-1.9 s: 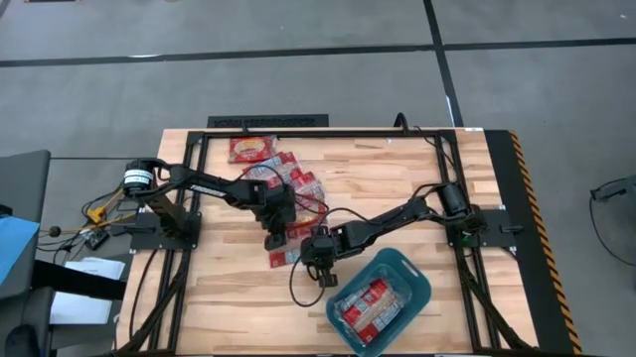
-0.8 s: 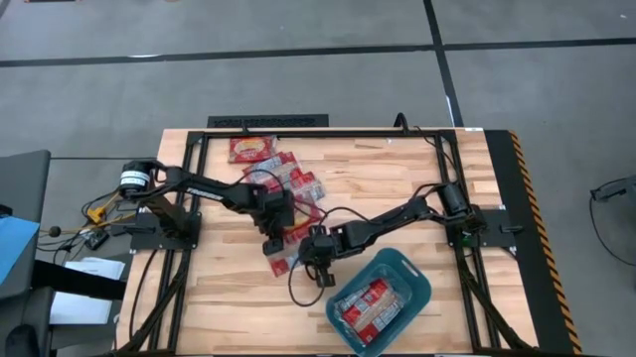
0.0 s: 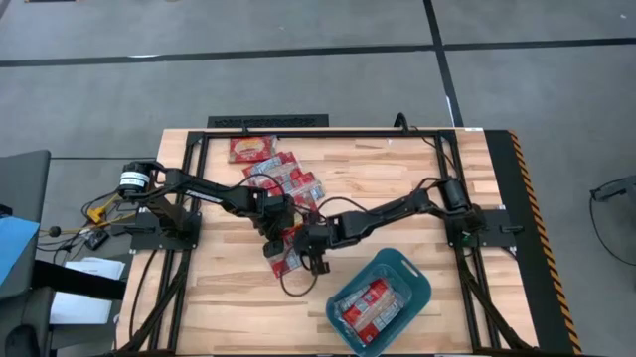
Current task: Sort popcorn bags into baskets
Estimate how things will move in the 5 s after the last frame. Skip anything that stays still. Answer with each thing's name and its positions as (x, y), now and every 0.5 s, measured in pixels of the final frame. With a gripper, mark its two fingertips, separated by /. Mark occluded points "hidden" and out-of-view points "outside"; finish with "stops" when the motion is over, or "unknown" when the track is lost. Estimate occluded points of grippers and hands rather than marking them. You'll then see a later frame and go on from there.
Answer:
red popcorn bag: (293, 254) (293, 254) (293, 254) (293, 254) (293, 254) (293, 254) (293, 254) (294, 254) (295, 249) (295, 240) (297, 238)
red popcorn bag with yellow picture: (295, 224) (293, 221) (292, 220) (291, 216) (301, 193) (305, 199) stops
robot's left gripper: (280, 234)/(282, 248) (273, 237)/(275, 250) (267, 223)/(271, 236) (267, 216)/(271, 229) (272, 218)/(275, 231) (273, 225)/(276, 237) (274, 235)/(278, 246) (279, 245)/(281, 255) (280, 245)/(282, 255) (280, 245)/(282, 253) (288, 242)/(289, 243)
robot's right gripper: (302, 247)/(301, 245) (303, 233)/(302, 231) (302, 237)/(302, 234) (301, 225)/(301, 222) (312, 183)/(313, 181) (305, 211)/(306, 208) (297, 244)/(297, 242) (299, 266)/(298, 264) (299, 260)/(299, 258) (300, 242)/(300, 239) (315, 245)/(315, 243)

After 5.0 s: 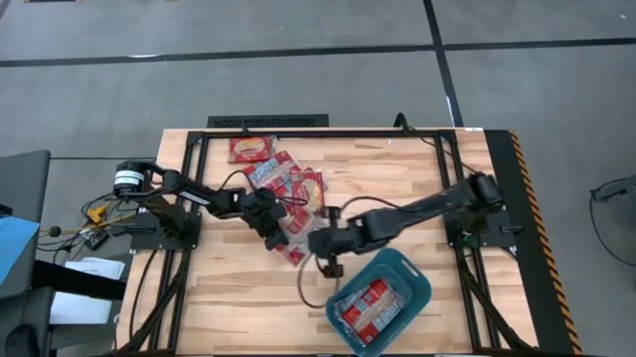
red popcorn bag: (297, 238) (326, 238) (360, 274) (364, 297) (366, 298) stops
robot's left gripper: (288, 242)/(289, 243) (316, 247)/(316, 247) (345, 284)/(345, 284) (350, 304)/(350, 304) (351, 301)/(353, 307) (348, 307)/(350, 317) (342, 301)/(345, 308) (335, 267)/(334, 274) (281, 206)/(289, 219) (292, 197)/(299, 203) (289, 189)/(297, 192)
robot's right gripper: (315, 245)/(315, 243) (367, 231)/(368, 228) (387, 224)/(388, 221) (387, 227)/(388, 224) (387, 227)/(388, 224) (387, 227)/(388, 224) (386, 226)/(387, 223) (385, 222)/(387, 219) (376, 207)/(378, 205) (345, 182)/(346, 179) (326, 178)/(326, 177)

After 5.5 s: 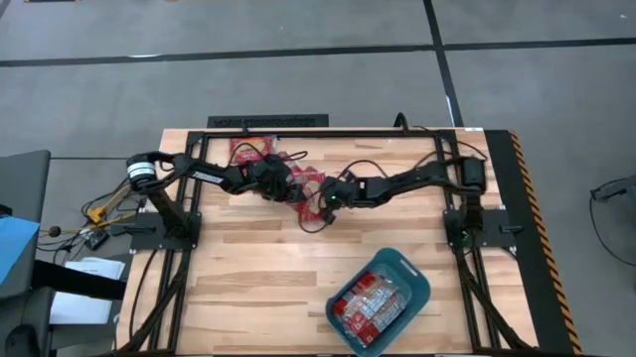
red popcorn bag with yellow picture: (310, 197) (313, 201) (316, 204) (334, 238) (357, 274) (365, 297) (367, 304) (375, 310) stops
robot's left gripper: (298, 198)/(307, 199) (305, 201)/(311, 201) (315, 202)/(315, 202) (333, 233)/(333, 233) (355, 275)/(355, 275) (368, 295)/(368, 295) (367, 299)/(369, 301) (362, 297)/(364, 304) (310, 226)/(314, 238) (290, 181)/(297, 188) (287, 181)/(294, 185)
robot's right gripper: (324, 195)/(325, 194) (320, 204)/(321, 203) (334, 199)/(334, 198) (385, 200)/(385, 200) (388, 206)/(389, 205) (384, 217)/(384, 215) (384, 216)/(384, 215) (384, 216)/(385, 215) (383, 212)/(384, 210) (359, 191)/(359, 191) (321, 182)/(321, 182)

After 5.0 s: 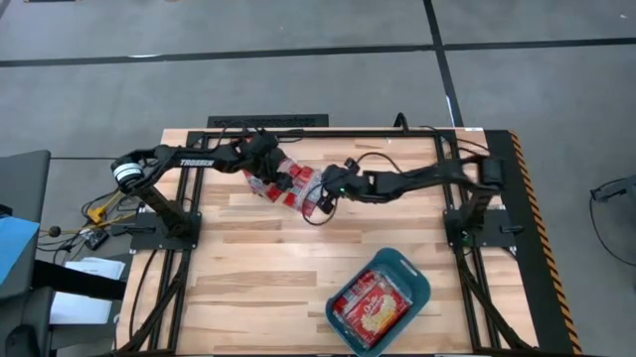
red popcorn bag: (305, 189) (303, 191) (311, 205) (312, 207) (314, 211) (324, 226) (341, 250) (367, 289) (371, 301) (376, 311) (377, 314)
robot's left gripper: (287, 181)/(294, 185) (288, 181)/(296, 185) (291, 187)/(298, 192) (304, 205)/(311, 209) (307, 211)/(309, 211) (316, 206)/(316, 206) (340, 254)/(340, 254) (368, 293)/(368, 293) (365, 304)/(366, 305) (364, 300)/(368, 306) (302, 217)/(308, 228)
robot's right gripper: (321, 182)/(321, 182) (316, 193)/(316, 192) (324, 210)/(324, 210) (325, 213)/(325, 213) (324, 214)/(325, 213) (358, 206)/(358, 204) (393, 192)/(394, 190) (392, 200)/(393, 199) (393, 206)/(394, 205) (393, 205)/(394, 203) (383, 201)/(384, 200)

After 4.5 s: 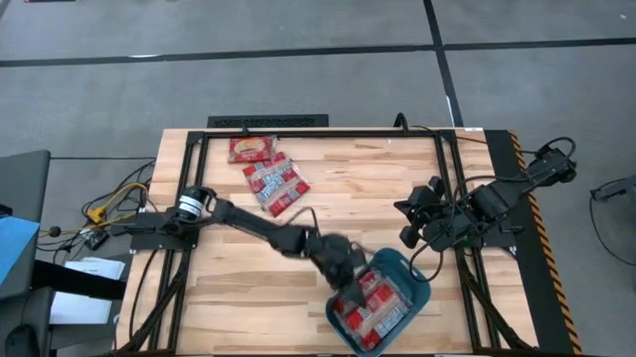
red popcorn bag: (283, 192) (283, 192) (283, 192) (282, 192) (287, 199) (292, 206) (294, 209) (300, 215) (336, 244) (367, 297) (368, 302)
robot's left gripper: (364, 300)/(368, 306) (302, 217)/(308, 228) (270, 186)/(277, 190) (265, 182)/(272, 184) (266, 185)/(274, 188) (277, 200)/(284, 203) (285, 212)/(288, 213) (299, 213)/(299, 213) (332, 242)/(332, 243) (364, 295)/(364, 295) (366, 305)/(367, 305)
robot's right gripper: (393, 205)/(394, 203) (383, 201)/(384, 200) (307, 197)/(307, 196) (292, 189)/(293, 189) (301, 208)/(301, 207) (306, 219)/(307, 218) (308, 219)/(308, 219) (344, 220)/(344, 219) (400, 214)/(401, 213) (400, 223)/(401, 221) (401, 228)/(402, 226)

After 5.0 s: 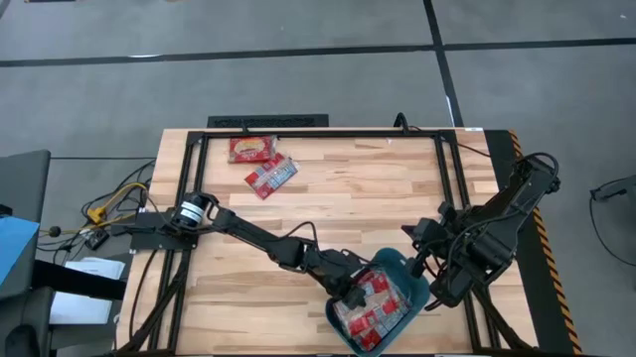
red popcorn bag: (271, 176) (271, 176) (271, 176) (271, 176) (271, 176) (271, 176) (282, 177) (293, 183) (295, 185) (296, 193) (296, 208)
robot's left gripper: (366, 305)/(367, 305) (368, 307)/(372, 311) (350, 303)/(354, 307) (306, 212)/(312, 223) (256, 159)/(266, 165) (255, 164)/(264, 167) (259, 172)/(267, 175) (288, 213)/(294, 215) (285, 189)/(289, 191) (266, 188)/(274, 190) (266, 199)/(274, 198)
robot's right gripper: (401, 228)/(402, 226) (401, 227)/(402, 226) (400, 229)/(401, 228) (397, 228)/(399, 226) (367, 208)/(368, 207) (311, 184)/(311, 183) (307, 191)/(307, 190) (308, 192)/(308, 191) (303, 176)/(304, 175) (302, 193)/(302, 192) (297, 223)/(298, 222)

